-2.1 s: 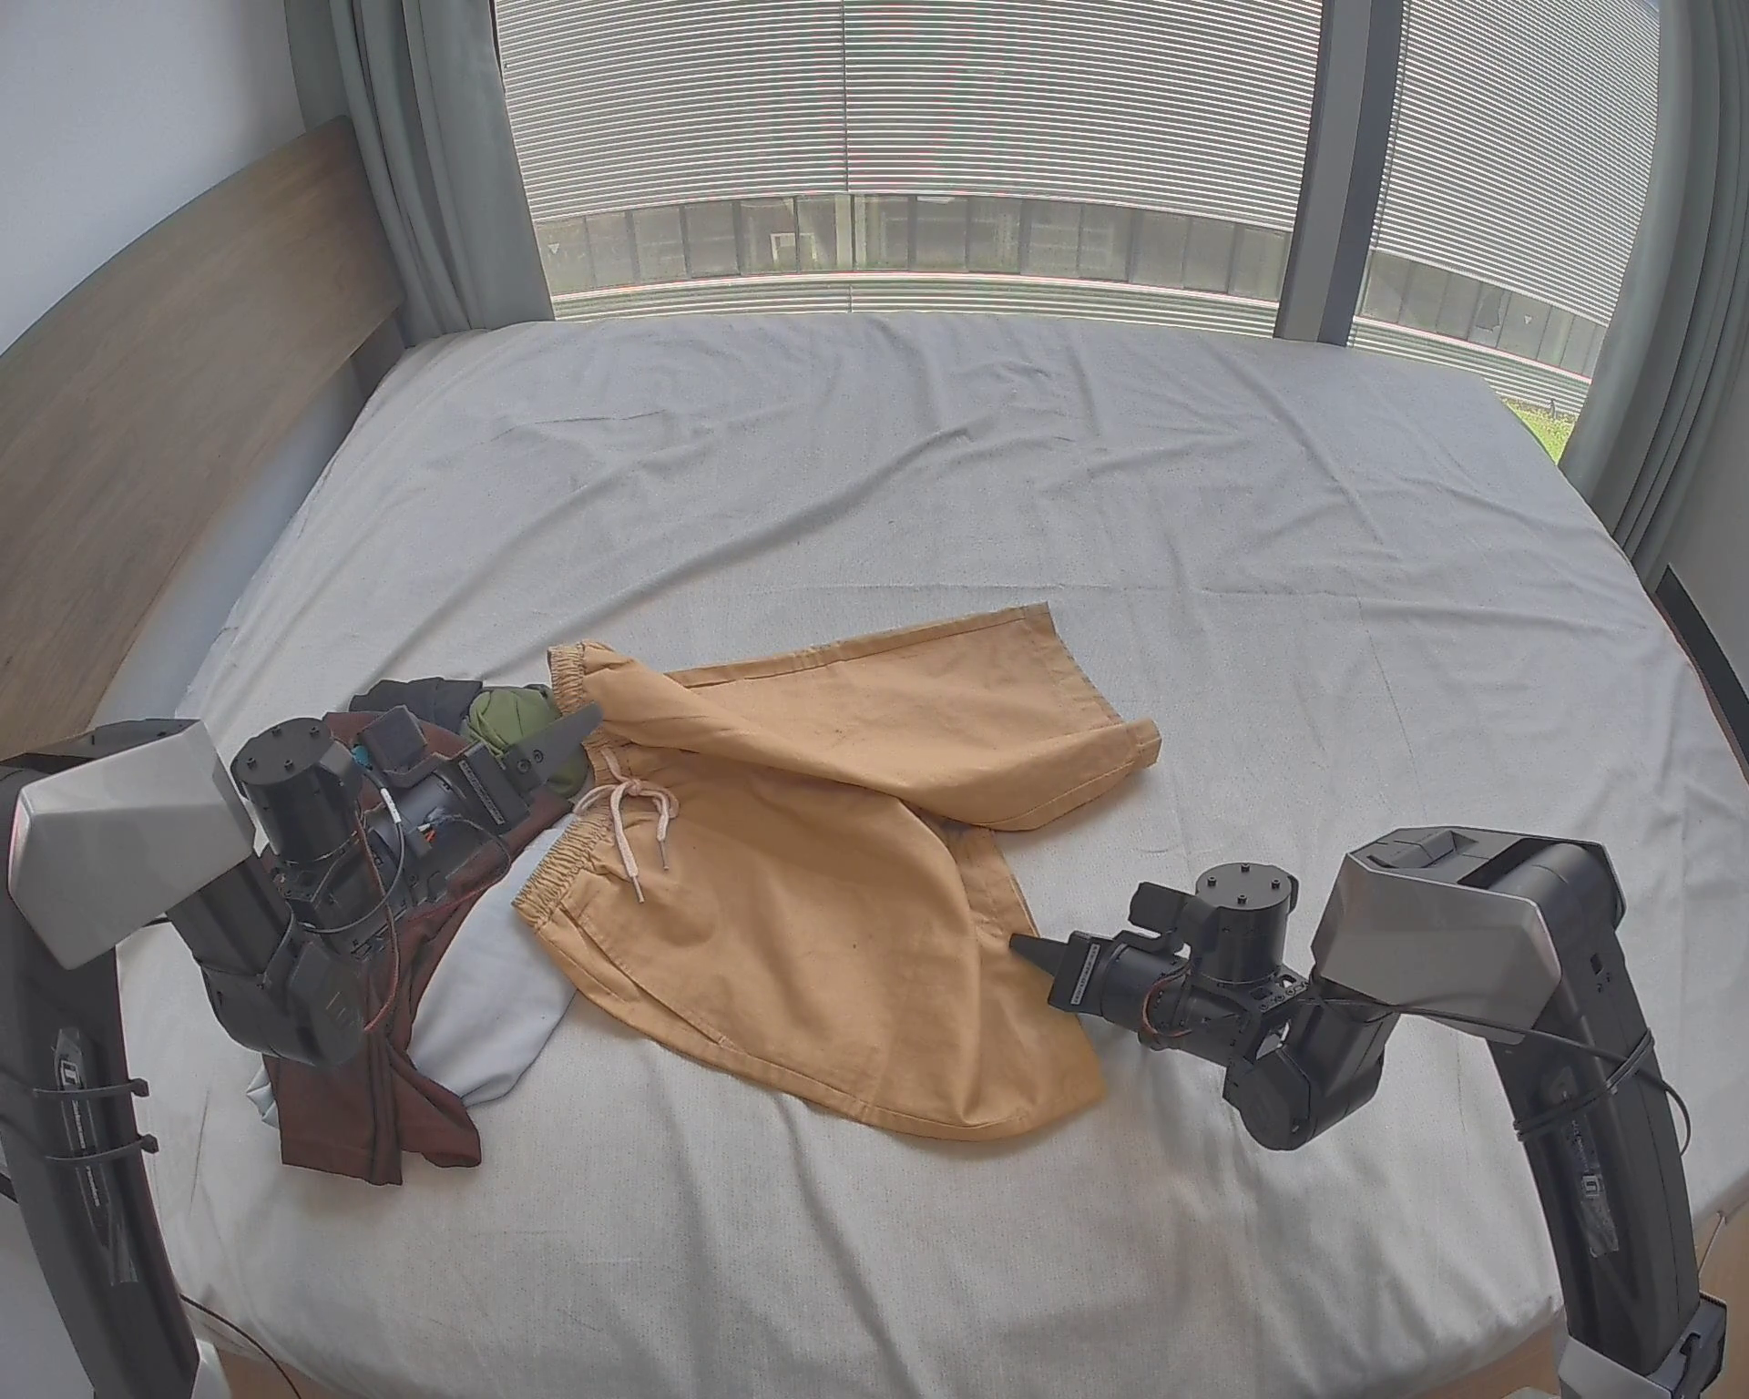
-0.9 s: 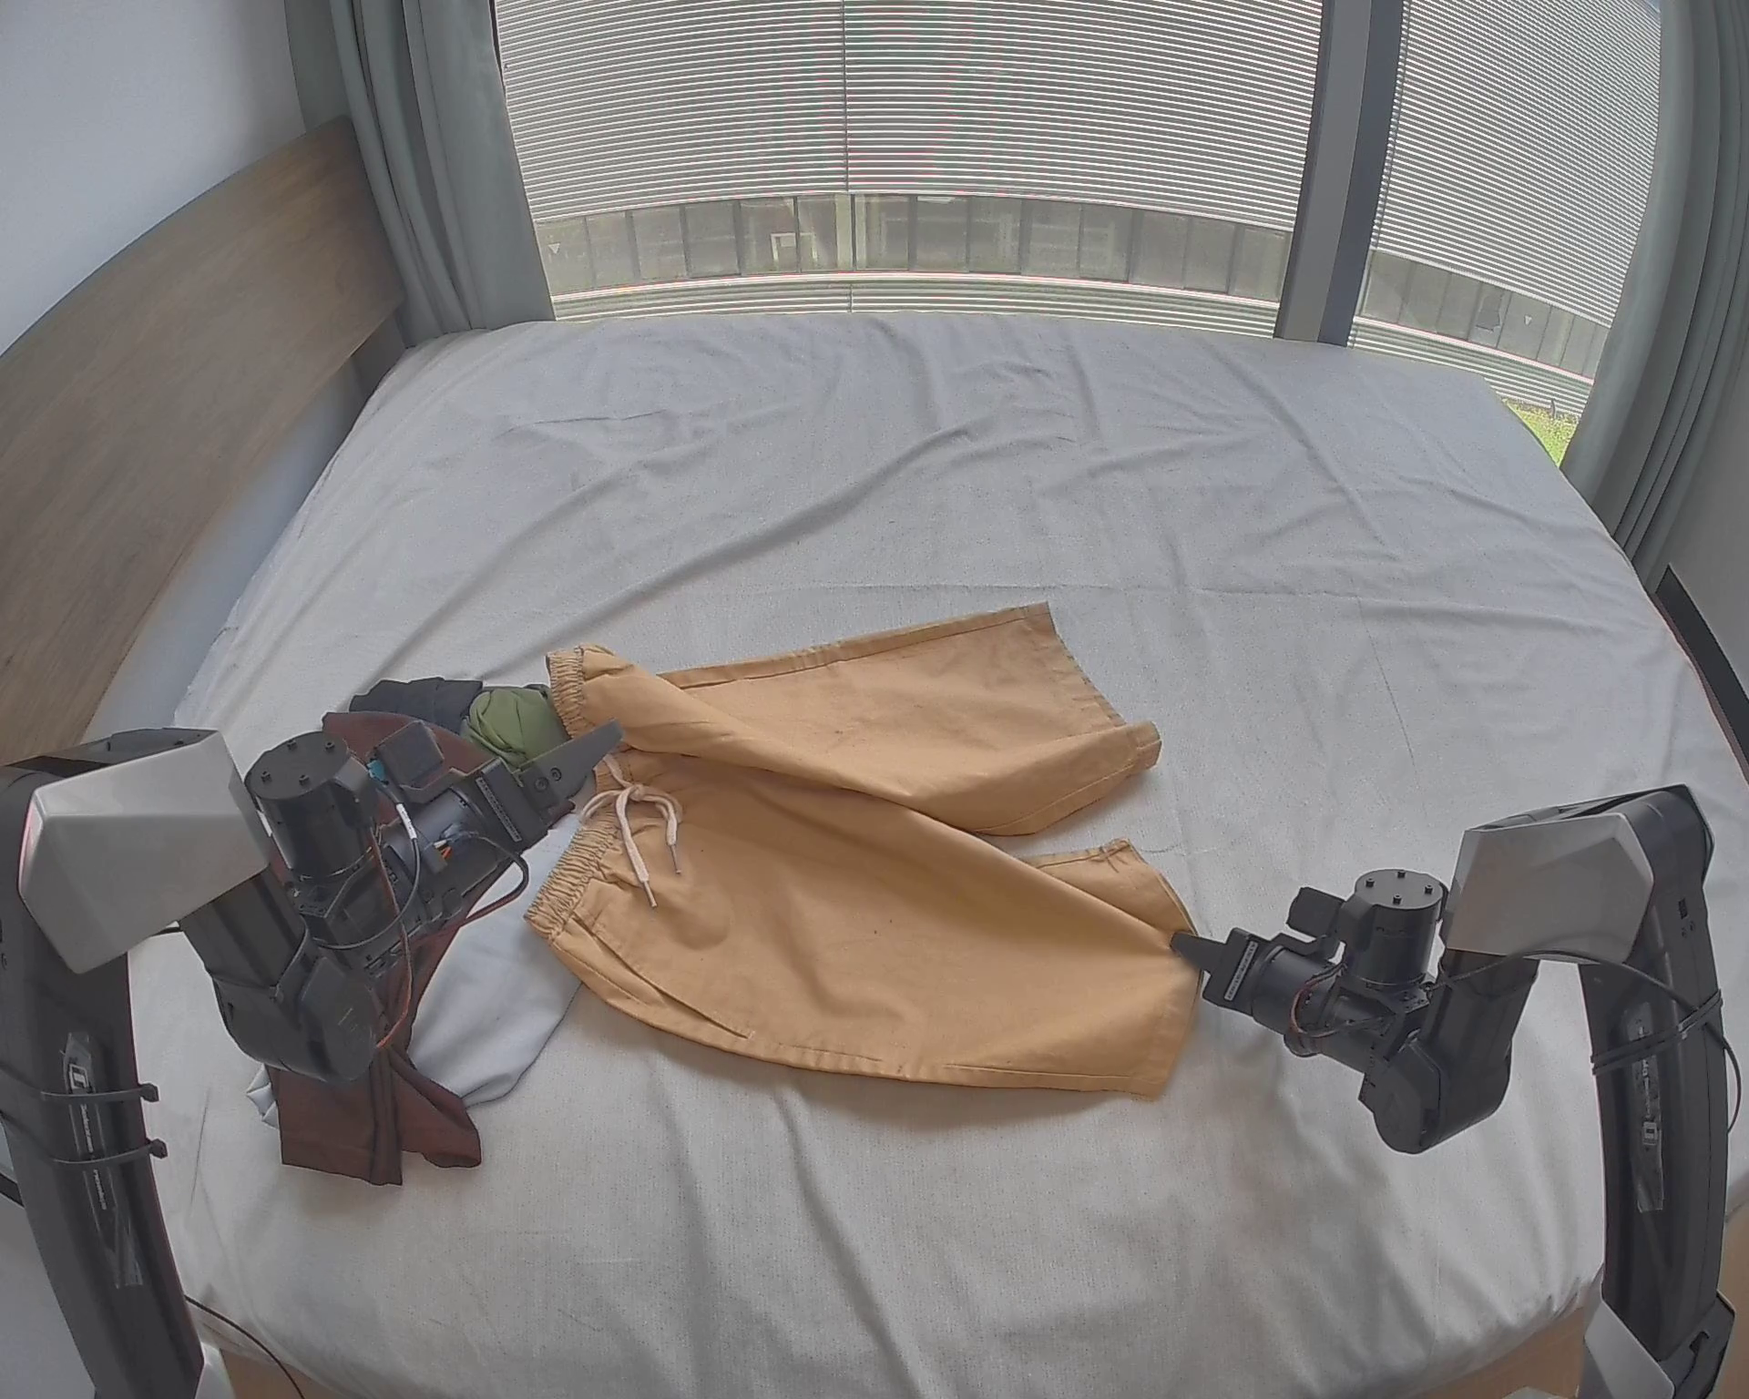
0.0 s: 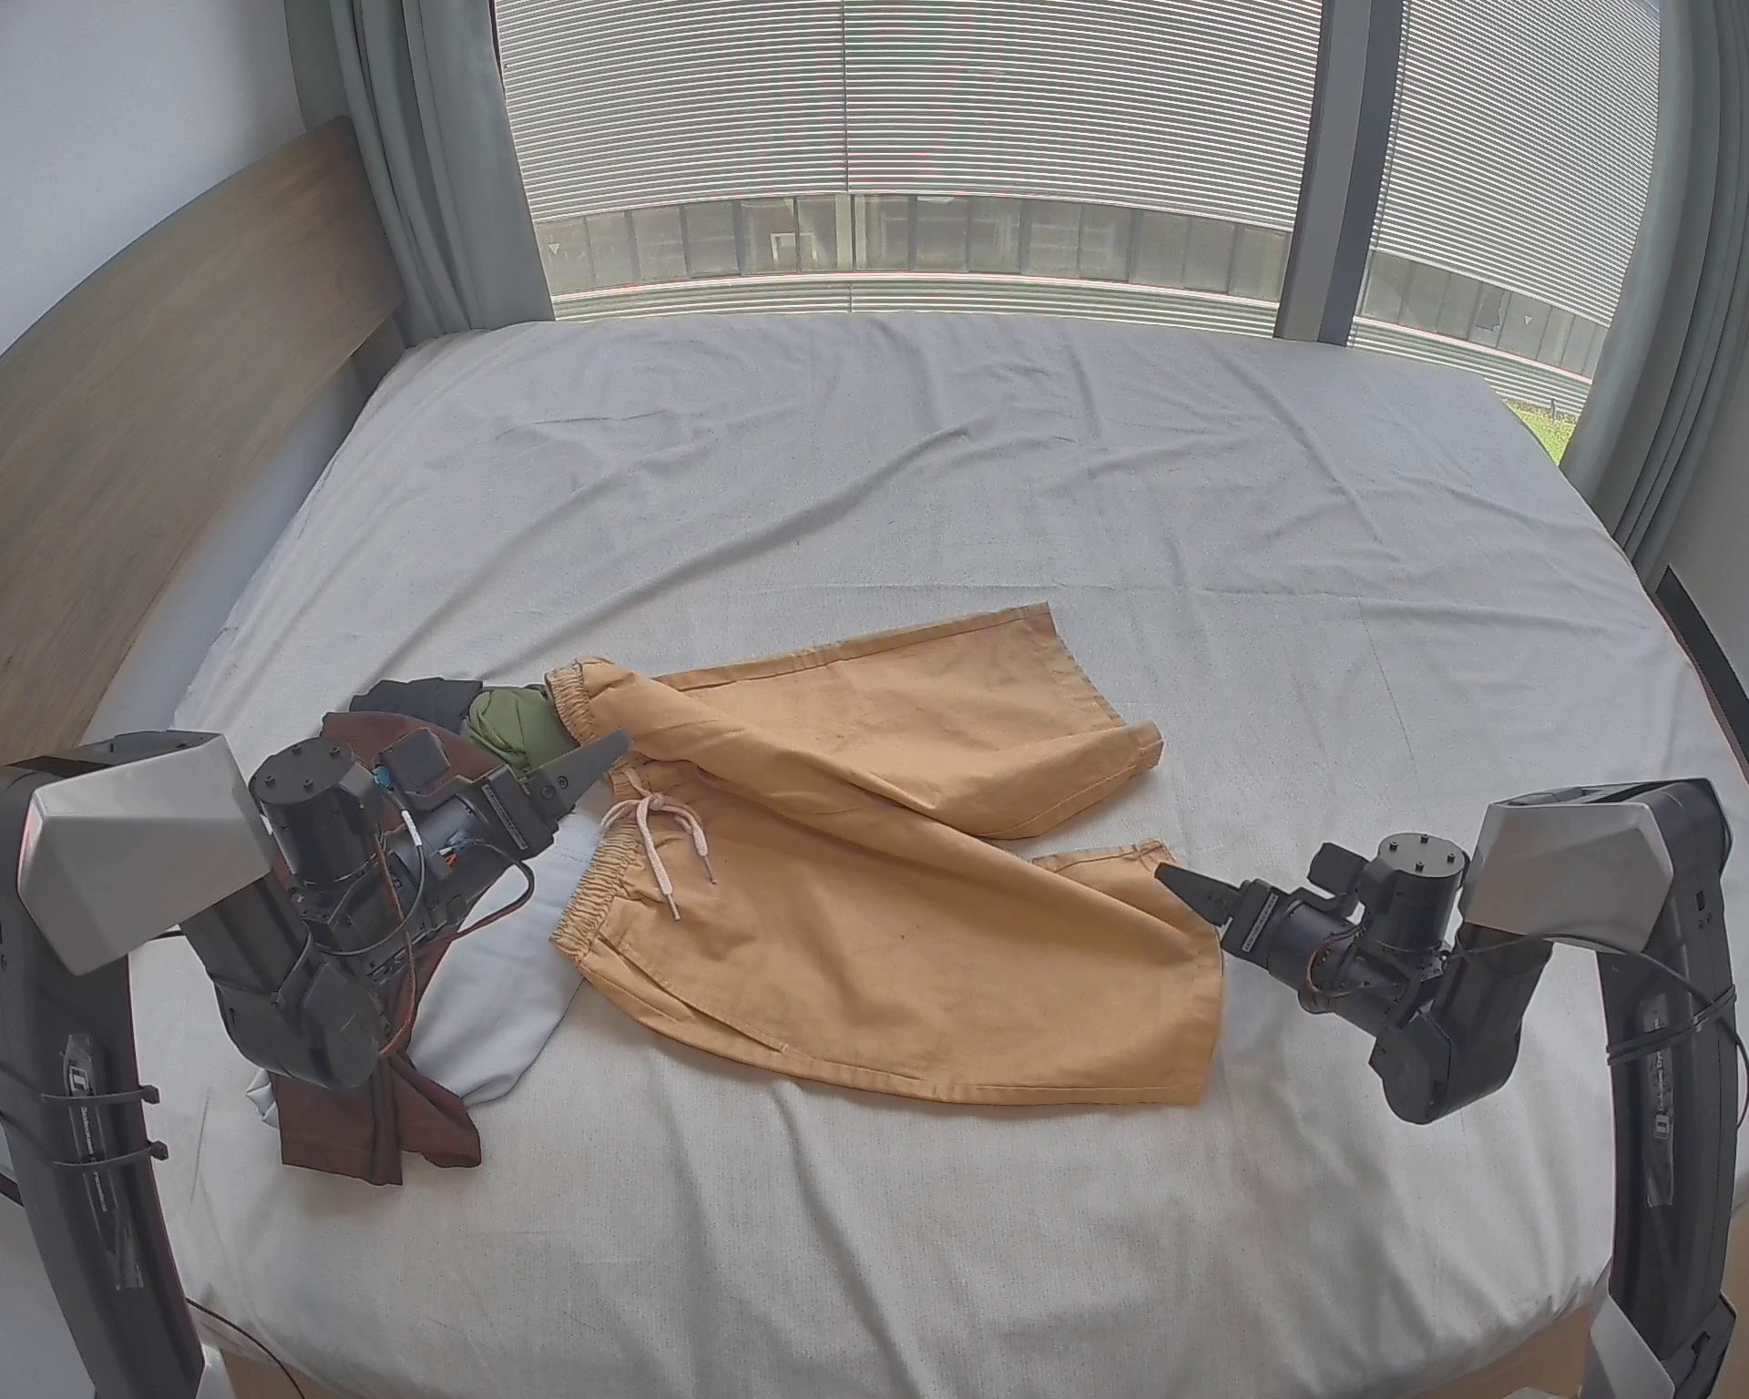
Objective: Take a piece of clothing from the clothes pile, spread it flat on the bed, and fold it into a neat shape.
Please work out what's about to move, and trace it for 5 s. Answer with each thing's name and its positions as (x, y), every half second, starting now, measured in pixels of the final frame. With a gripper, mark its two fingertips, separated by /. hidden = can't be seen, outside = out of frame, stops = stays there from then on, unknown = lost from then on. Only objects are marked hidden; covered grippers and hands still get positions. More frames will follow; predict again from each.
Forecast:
robot's left gripper: (558, 767)/(621, 737) (562, 768)/(626, 738) (563, 768)/(627, 739) (566, 769)/(630, 740) (564, 771)/(628, 741) (529, 814)/(594, 784) (481, 892)/(552, 880) (514, 945)/(585, 933) (533, 947)/(606, 935) (553, 935)/(628, 924) (585, 926)/(591, 925)
robot's right gripper: (1165, 864)/(1229, 892) (1122, 801)/(1187, 837) (1102, 827)/(1167, 858) (1142, 832)/(1145, 833) (1169, 807)/(1172, 809) (1148, 776)/(1205, 806) (1187, 805)/(1255, 830) (1196, 806)/(1265, 832) (1195, 805)/(1264, 831) (1195, 806)/(1264, 832) (1193, 829)/(1263, 854)

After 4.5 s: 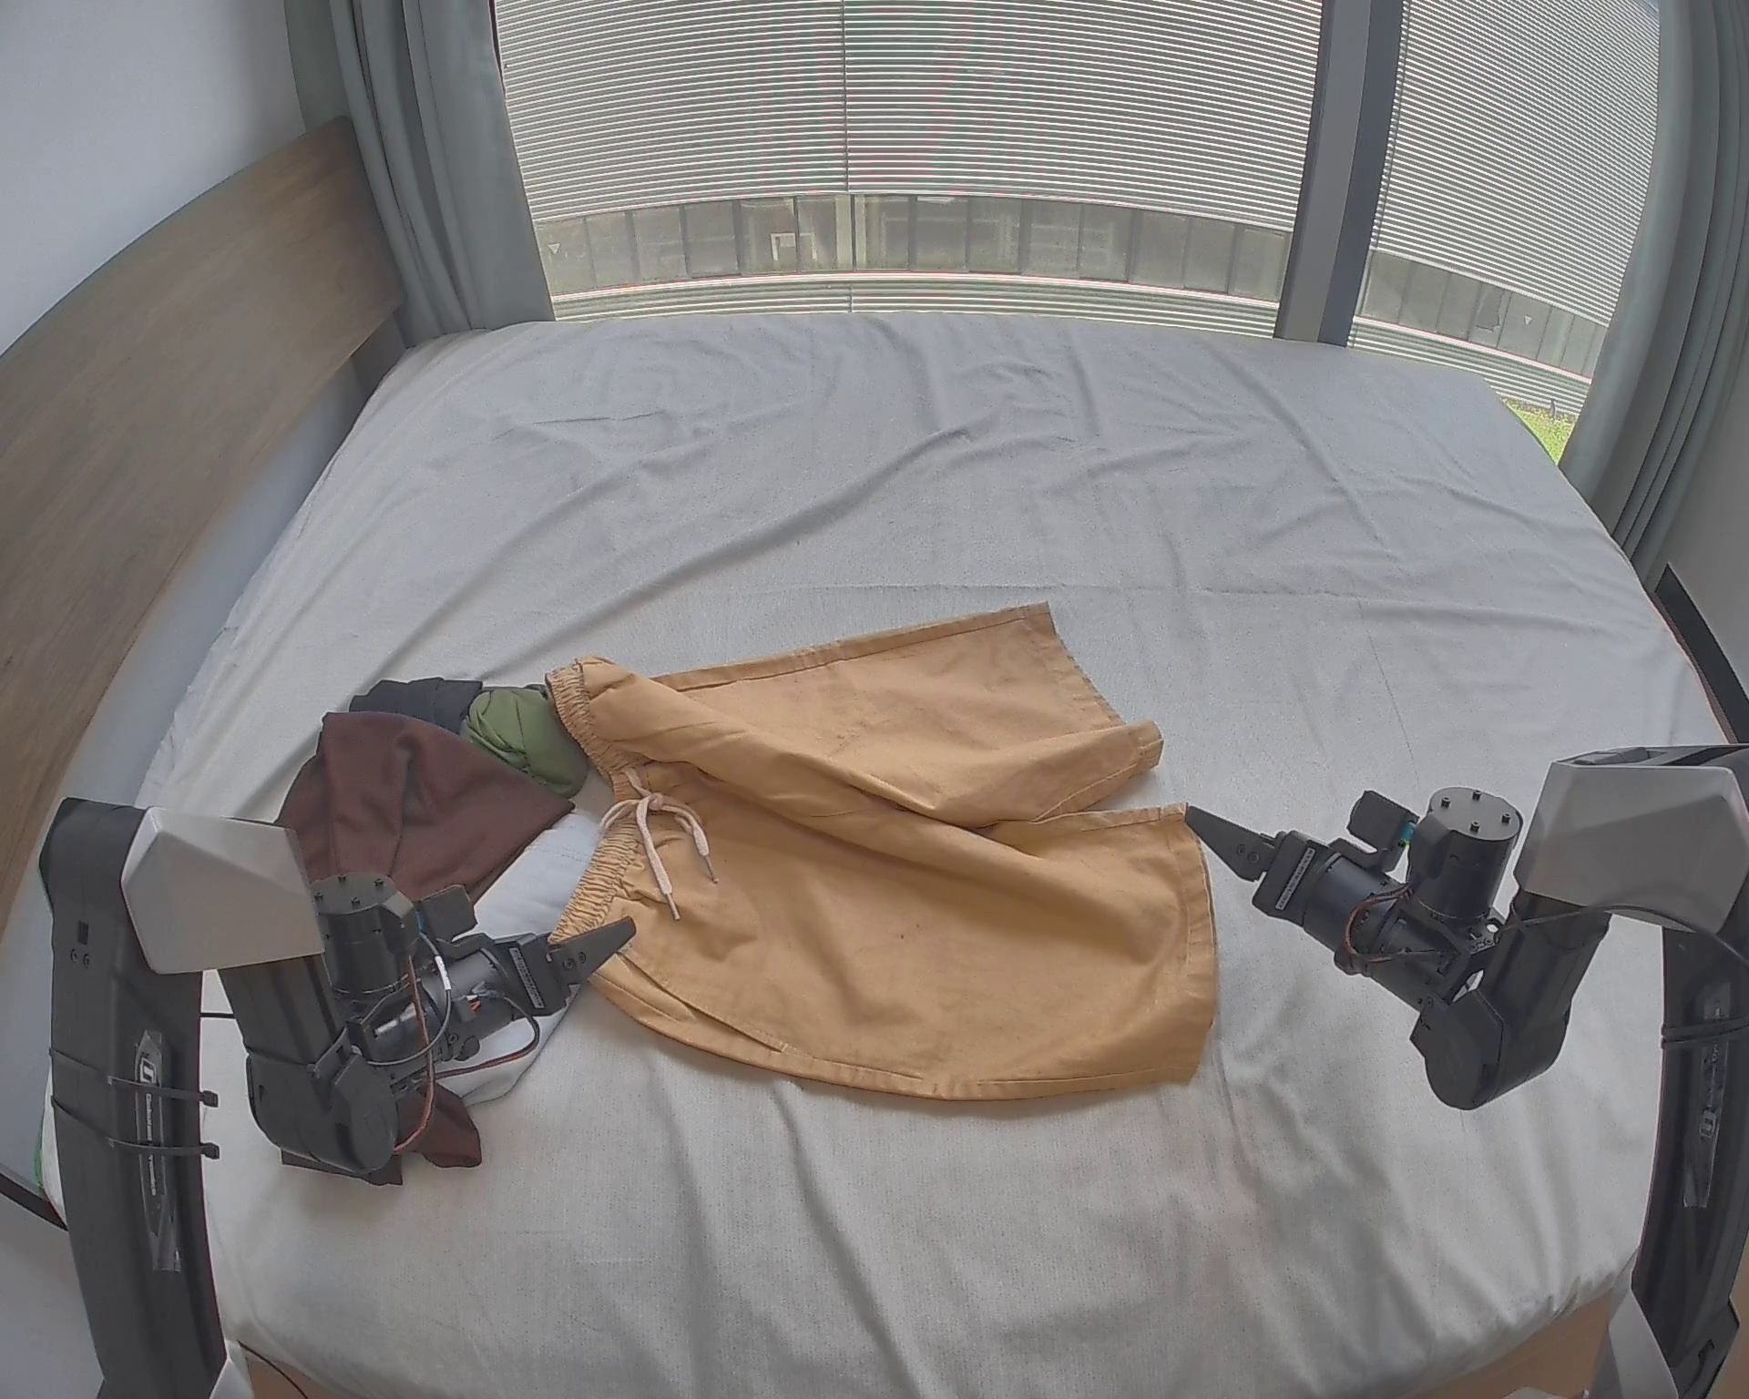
tan drawstring shorts: (896, 858) (896, 858) (896, 858) (896, 858) (896, 858) (895, 866) (892, 881) (883, 916) (875, 951) (869, 965) (864, 929)
robot's left gripper: (553, 935)/(628, 924) (585, 926)/(591, 925) (587, 927)/(593, 926) (588, 928)/(594, 927) (589, 928)/(595, 926) (586, 937)/(592, 936) (566, 999)/(572, 997) (549, 1065)/(555, 1064) (540, 1135)/(547, 1135) (533, 1146)/(540, 1146) (541, 1006)/(547, 1004)
robot's right gripper: (1195, 806)/(1264, 832) (1193, 829)/(1263, 854) (1167, 1008)/(1242, 1010) (1144, 1055)/(1217, 1048) (1154, 1052)/(1183, 1049) (1180, 1070)/(1184, 1070) (1199, 1084)/(1203, 1083) (1209, 1136)/(1213, 1135) (1218, 1185)/(1222, 1183) (1213, 1189)/(1217, 1187) (1212, 1054)/(1216, 1053)

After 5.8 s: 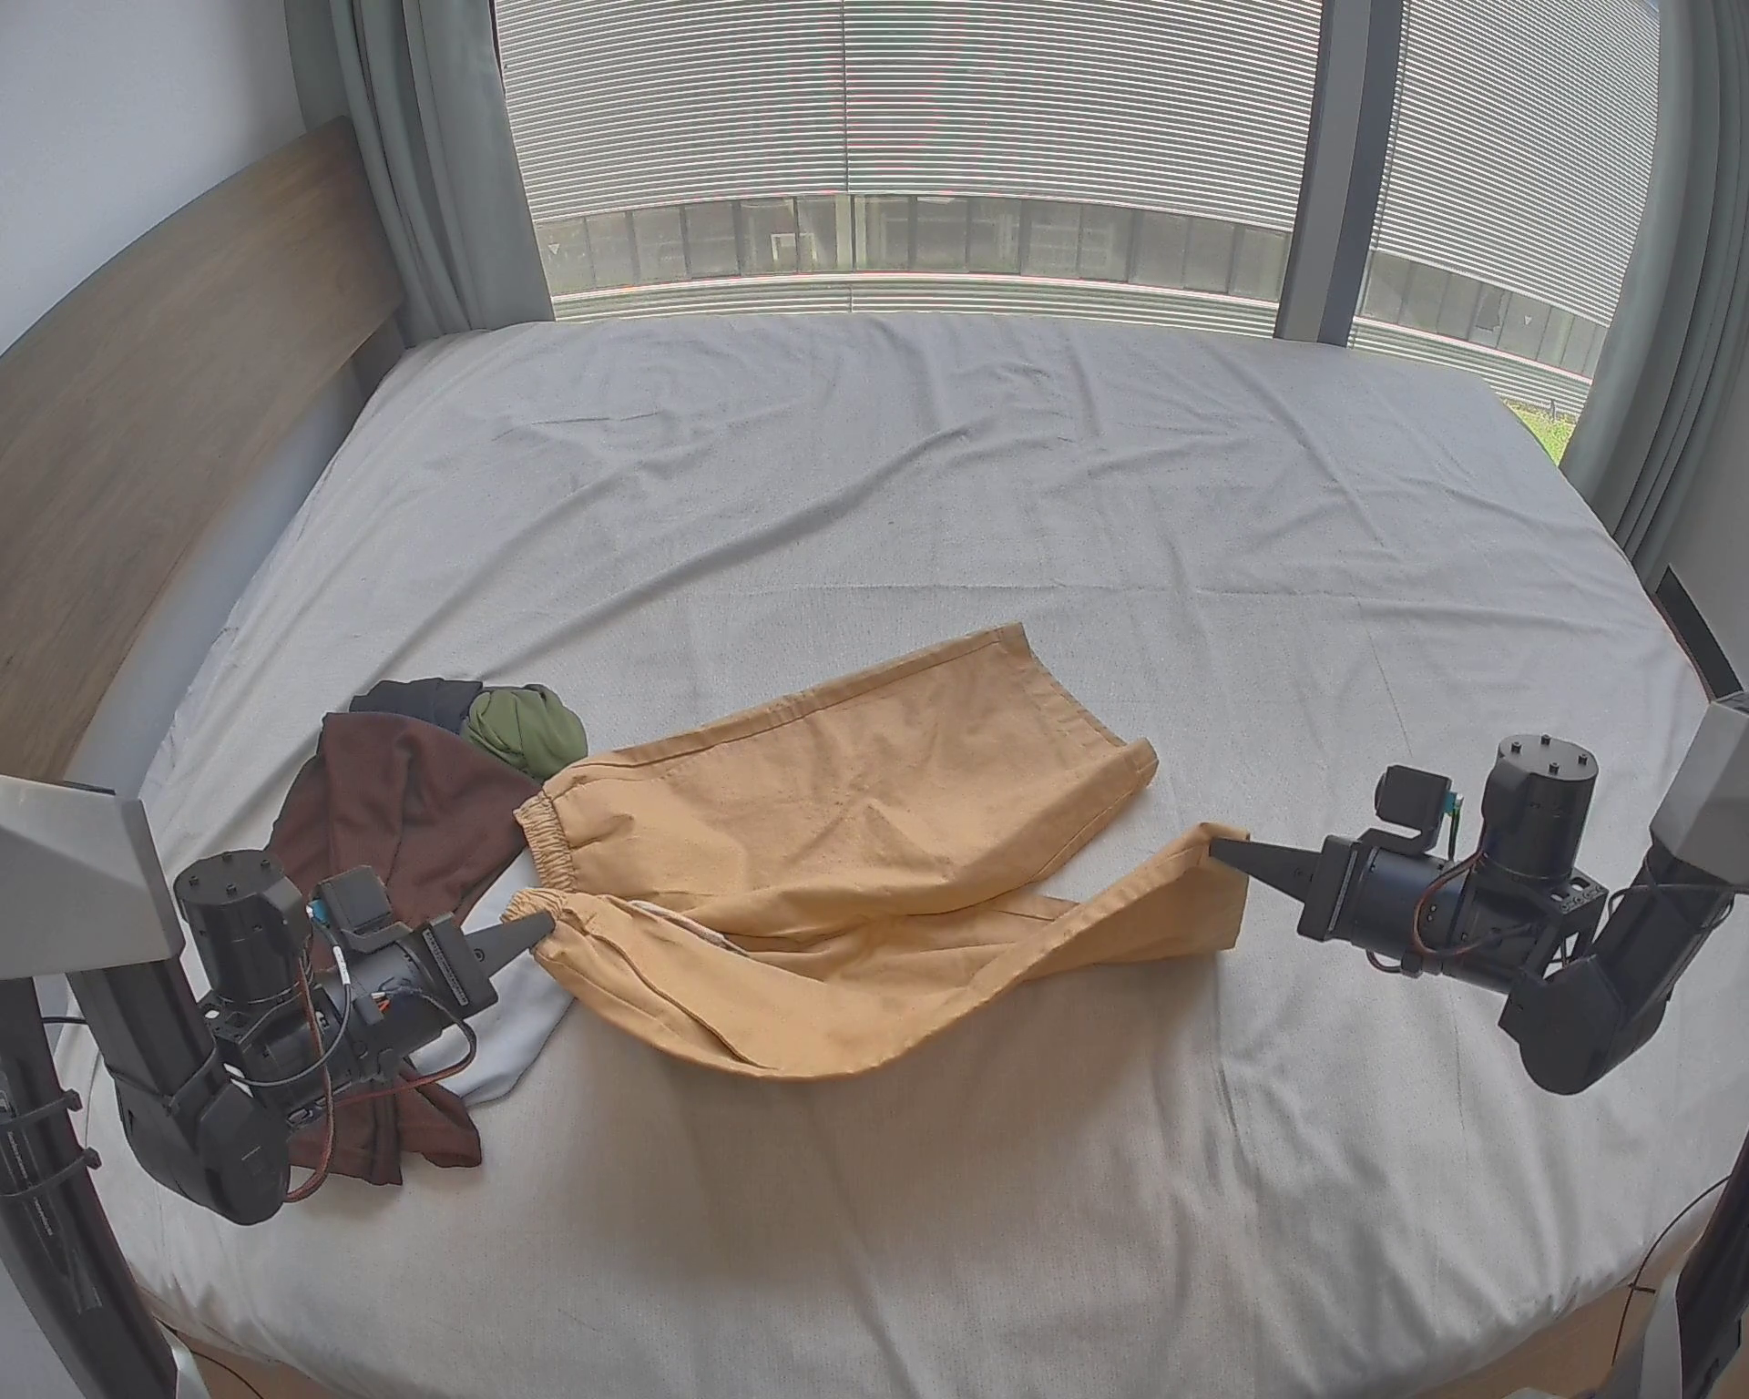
tan drawstring shorts: (853, 869) (861, 839) (877, 817) (880, 801) (880, 792) (872, 794) (865, 796) (853, 802) (834, 820) stops
robot's left gripper: (540, 921)/(545, 918) (535, 896)/(540, 892) (524, 867)/(529, 863) (522, 857)/(527, 853) (514, 839)/(519, 833) (517, 846)/(522, 841) (513, 836)/(518, 831) (501, 831)/(506, 826) (455, 838)/(512, 765) (442, 817)/(497, 742) (467, 809)/(526, 734)
robot's right gripper: (1217, 838)/(1220, 838) (1210, 733)/(1214, 734) (1190, 639)/(1194, 640) (1153, 582)/(1157, 583) (1143, 571)/(1147, 573) (1121, 580)/(1125, 581) (1102, 575)/(1106, 577) (1079, 563)/(1100, 570) (1048, 536)/(1120, 566) (1023, 662)/(1101, 691) (987, 745)/(1068, 769)

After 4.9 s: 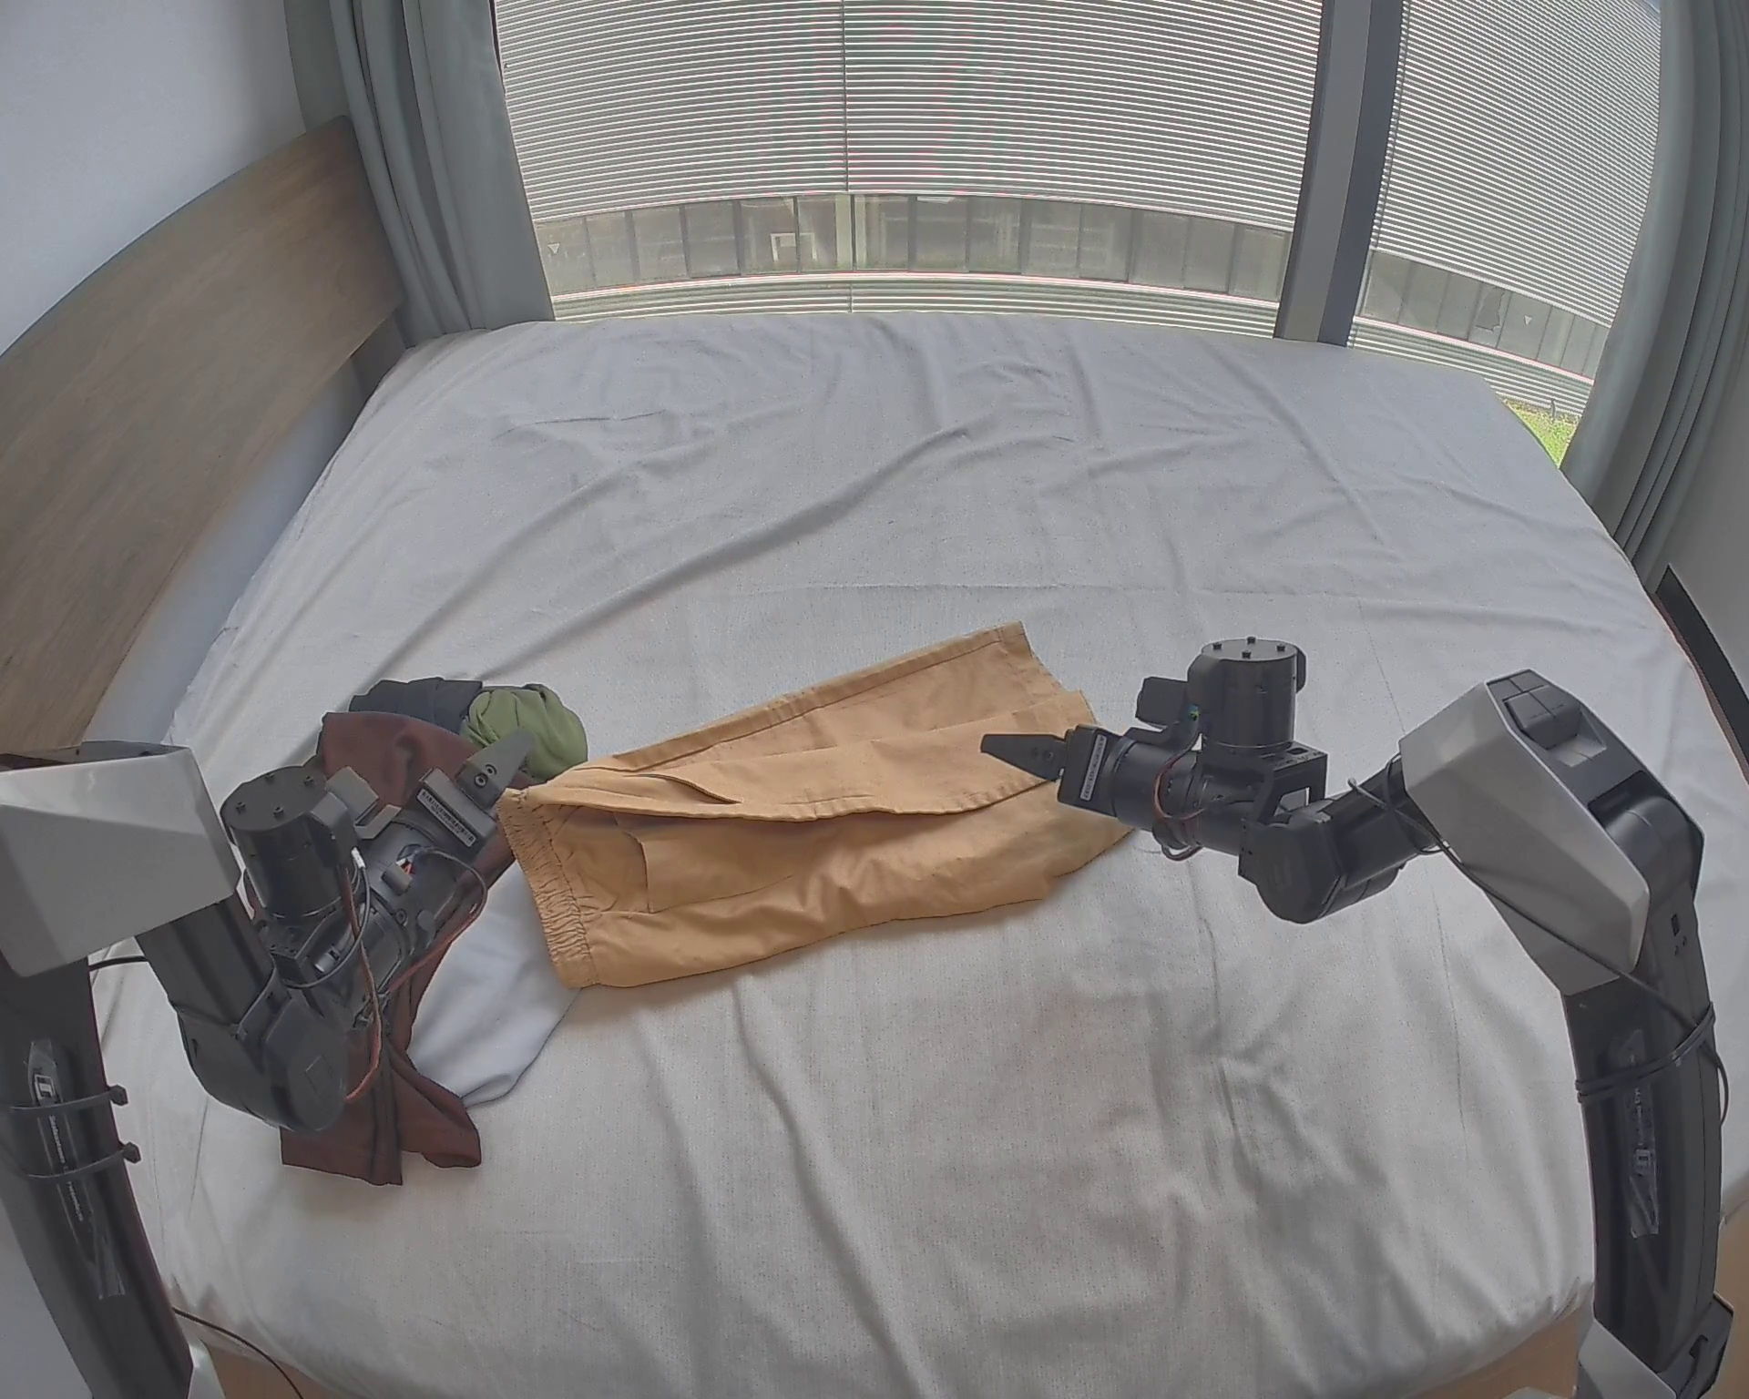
robot's left gripper: (464, 811)/(523, 736) (468, 804)/(527, 728) (467, 805)/(526, 729) (468, 808)/(527, 732) (470, 811)/(529, 735) (474, 812)/(534, 737) (483, 820)/(544, 745) (504, 848)/(569, 777) stops
robot's right gripper: (990, 734)/(1070, 759) (979, 752)/(1059, 776) (949, 700)/(1026, 728) (954, 804)/(1033, 834) (956, 729)/(1045, 767) (1031, 525)/(1126, 569) (1076, 608)/(1171, 650) (1013, 755)/(1107, 797) (986, 829)/(1077, 871) (962, 845)/(1053, 885) (936, 834)/(1005, 865)

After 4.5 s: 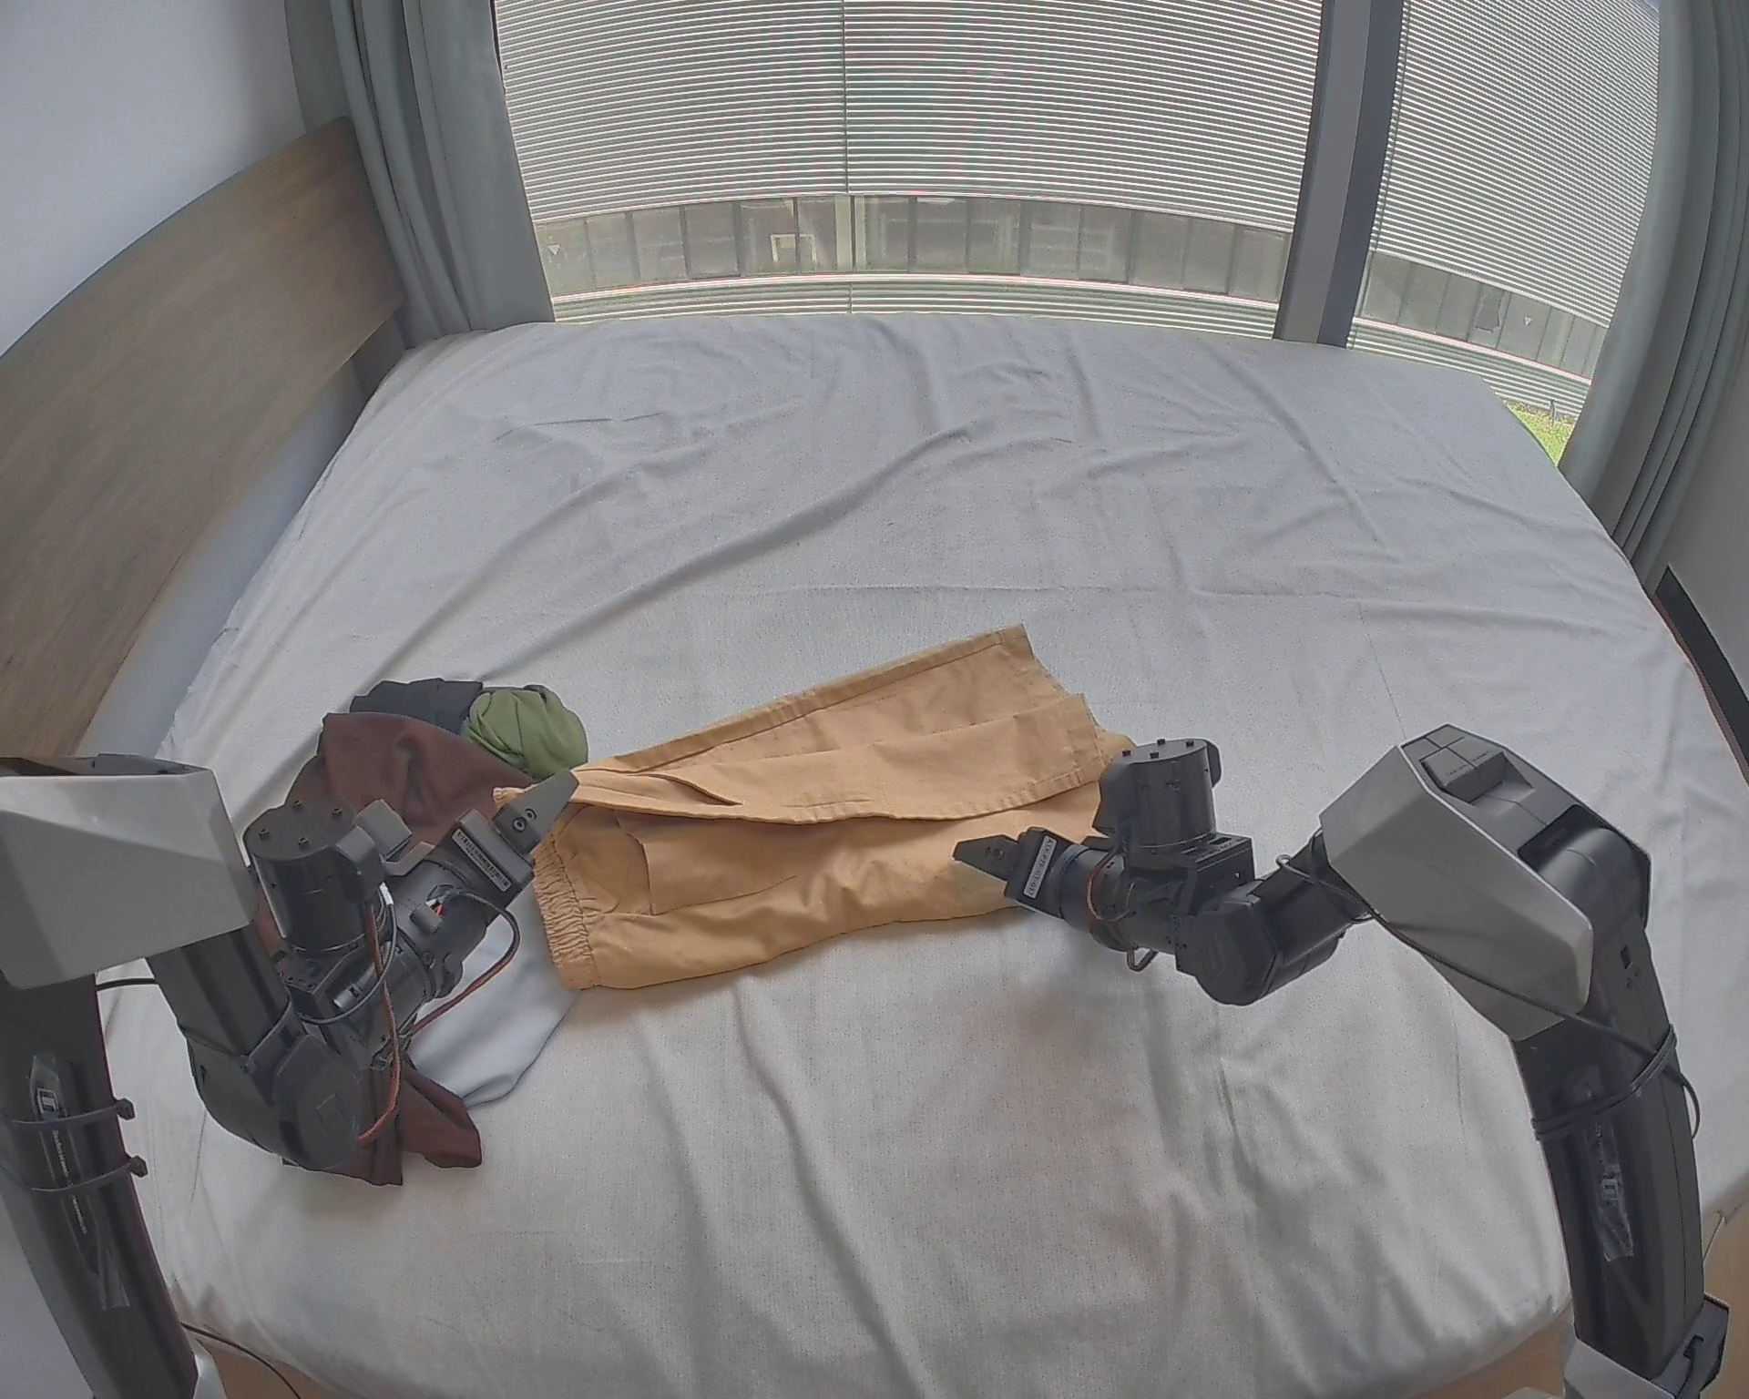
tan drawstring shorts: (834, 820) (834, 820) (844, 825) (899, 875) (937, 913) stops
robot's right gripper: (962, 845)/(1053, 885) (936, 834)/(1005, 865) (995, 866)/(1000, 868) (1056, 940)/(1062, 941) (1103, 972)/(1111, 973) (1059, 1051)/(1167, 1059) (1036, 981)/(1146, 994) (1111, 879)/(1204, 913) (1093, 855)/(1182, 891) (1064, 682)/(1147, 727) (1066, 677)/(1146, 725)

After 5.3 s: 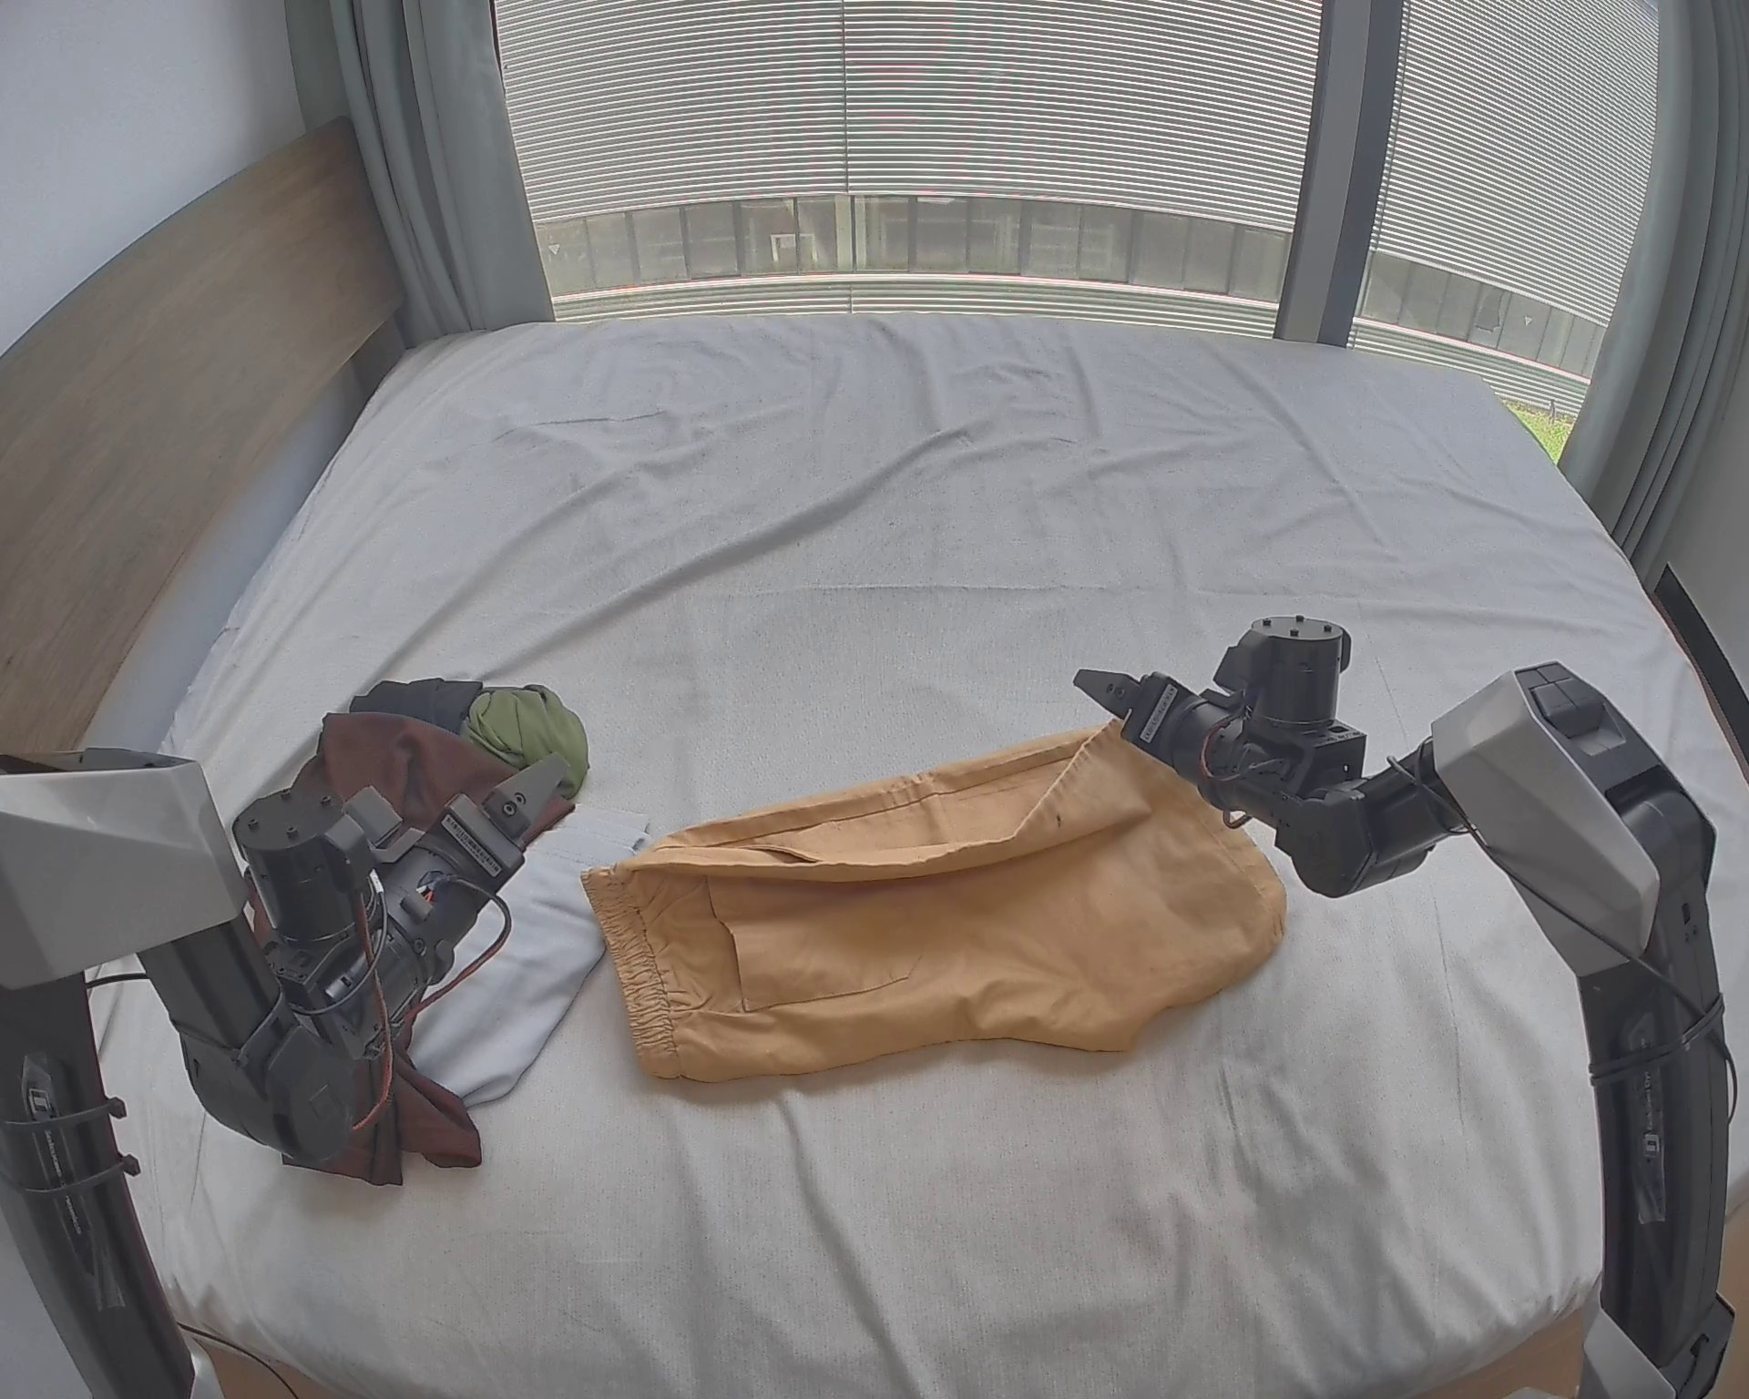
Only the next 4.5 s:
robot's left gripper: (495, 836)/(559, 763) (495, 835)/(559, 762) (494, 836)/(558, 764) (494, 840)/(559, 768) (531, 888)/(603, 823) (564, 962)/(646, 912) (605, 1011)/(689, 967) (621, 1017)/(703, 975) (652, 994)/(734, 954) (669, 979)/(749, 938)
robot's right gripper: (1083, 674)/(1164, 723) (1012, 772)/(1104, 813) (954, 751)/(1046, 788) (996, 742)/(1085, 782) (1095, 731)/(1179, 777) (1173, 684)/(1232, 741) (1193, 665)/(1246, 721) (1185, 670)/(1239, 725) stops

